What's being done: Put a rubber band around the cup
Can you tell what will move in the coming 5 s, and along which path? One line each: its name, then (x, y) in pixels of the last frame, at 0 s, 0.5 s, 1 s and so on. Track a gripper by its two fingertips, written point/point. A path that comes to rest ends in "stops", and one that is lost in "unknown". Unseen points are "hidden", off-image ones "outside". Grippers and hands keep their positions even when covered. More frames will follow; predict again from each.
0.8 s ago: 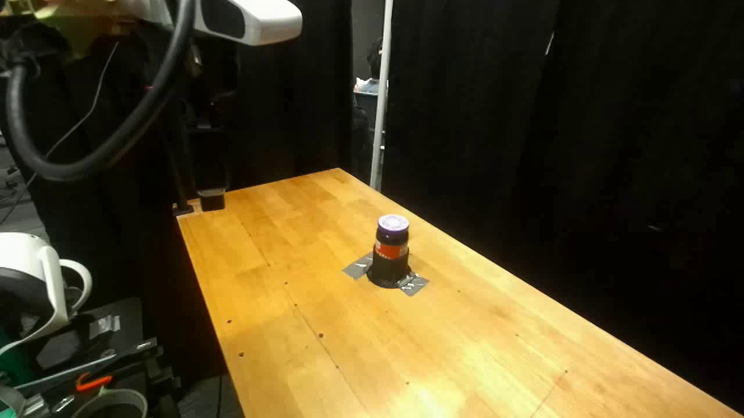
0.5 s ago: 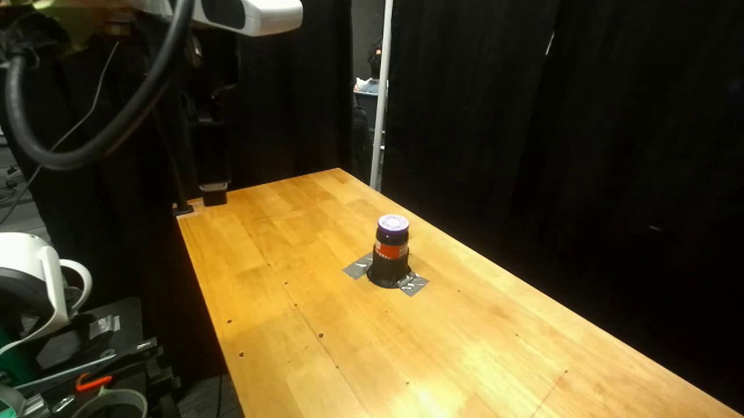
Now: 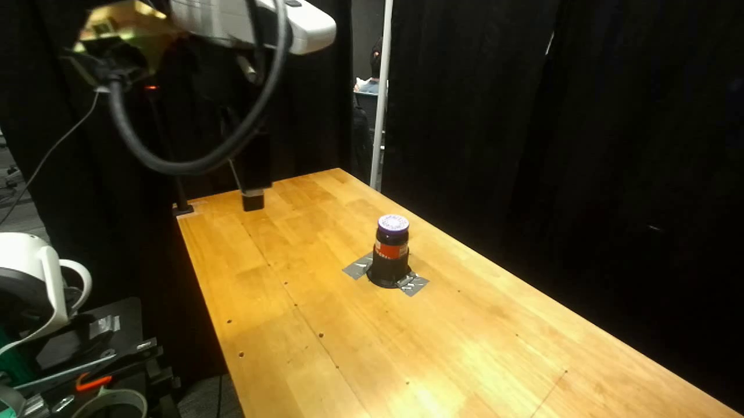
thin rubber band: (250, 186) (315, 191) (377, 197) (395, 203) (411, 209) (404, 215) (398, 221) (389, 223) (378, 221) (371, 229) (378, 236)
gripper: (253, 209)/(238, 168) (338, 208)/(311, 179) (391, 216)/(360, 196) (421, 218)/(388, 201) (429, 226)/(397, 209) (425, 235)/(393, 216) (417, 237)/(385, 218) (407, 244)/(376, 224) (389, 240)/(358, 224) (381, 245)/(353, 231) (389, 249)/(365, 237)

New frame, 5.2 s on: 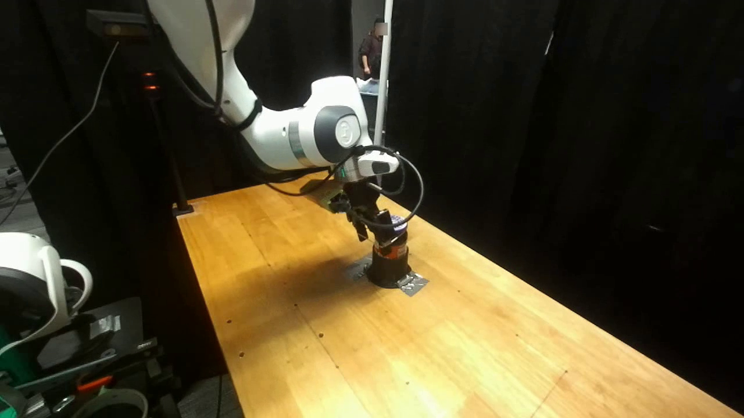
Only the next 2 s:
gripper: (386, 252)/(364, 238) (365, 258)/(352, 246) (360, 226)/(357, 224) (326, 218)/(324, 216) (306, 237)/(306, 234)

